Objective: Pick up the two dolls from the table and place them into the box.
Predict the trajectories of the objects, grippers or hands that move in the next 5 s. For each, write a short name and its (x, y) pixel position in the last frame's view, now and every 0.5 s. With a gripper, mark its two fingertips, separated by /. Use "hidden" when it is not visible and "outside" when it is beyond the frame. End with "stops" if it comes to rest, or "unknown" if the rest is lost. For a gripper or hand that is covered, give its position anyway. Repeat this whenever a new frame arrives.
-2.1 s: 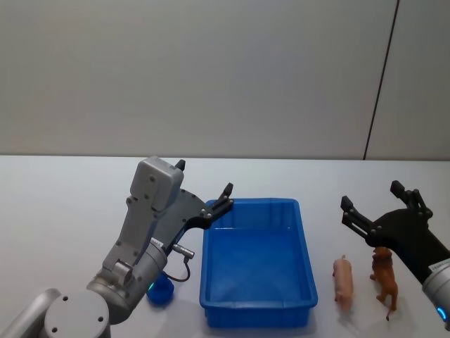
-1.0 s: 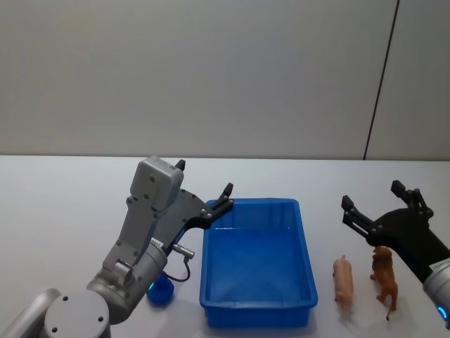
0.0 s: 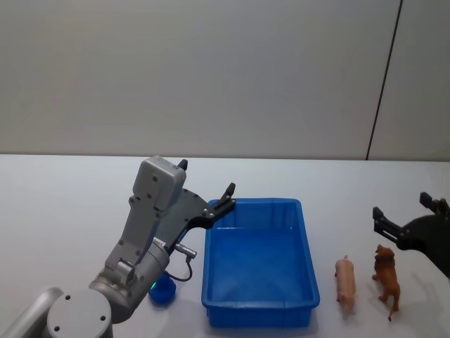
brown toy lion: (385, 277) (385, 277) (385, 277) (385, 276) (386, 270) (385, 242) (345, 223) (304, 204) (275, 242) (251, 272) (250, 272)
robot's right gripper: (372, 214)/(416, 199) (379, 247)/(420, 231) (375, 282)/(413, 265) (375, 296)/(404, 285) (382, 294)/(394, 289) (381, 264)/(392, 260) (356, 225)/(366, 220) (305, 232)/(314, 225) (276, 257)/(288, 245) (273, 268)/(300, 243) (302, 274)/(337, 248)

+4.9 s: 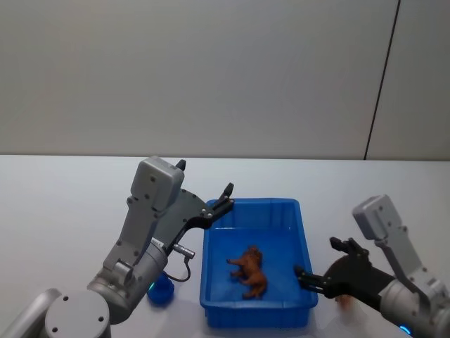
pink toy pig: (343, 284) (343, 284) (343, 284) (343, 284) (344, 276) (342, 256) (328, 220) (290, 256) (224, 270) stops
robot's left gripper: (182, 163)/(227, 185) (182, 163)/(227, 185) (182, 163)/(227, 185) (182, 163)/(227, 185) (182, 163)/(227, 185) (182, 163)/(227, 185) (182, 163)/(227, 185) (182, 163)/(227, 185) (182, 163)/(227, 185) (182, 163)/(227, 185) (174, 170)/(219, 191)
robot's right gripper: (295, 272)/(329, 245) (322, 283)/(358, 260) (331, 297)/(367, 276) (328, 300)/(357, 285) (333, 293)/(347, 287) (334, 269)/(347, 262) (314, 236)/(326, 227) (283, 238)/(299, 224) (279, 241)/(310, 214) (307, 237)/(341, 209) (319, 237)/(353, 209)

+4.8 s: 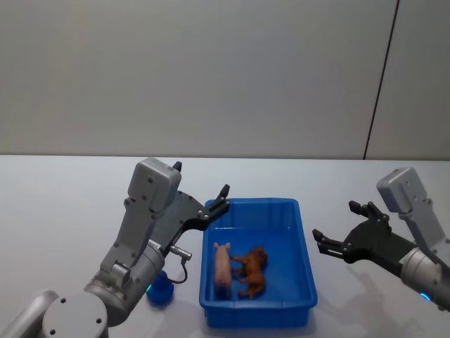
round blue toy figure: (160, 289) (160, 289) (160, 289) (160, 289) (160, 289) (161, 288) (158, 284) (157, 248) (184, 202) (243, 228) (277, 245)
robot's left gripper: (178, 165)/(223, 187) (163, 189)/(207, 208) (151, 222)/(191, 242) (144, 253)/(181, 275) (142, 270)/(177, 293) (148, 276)/(174, 296) (150, 277)/(169, 291) (149, 239)/(166, 251) (180, 191)/(195, 202) (203, 163)/(231, 184) (199, 154)/(237, 181)

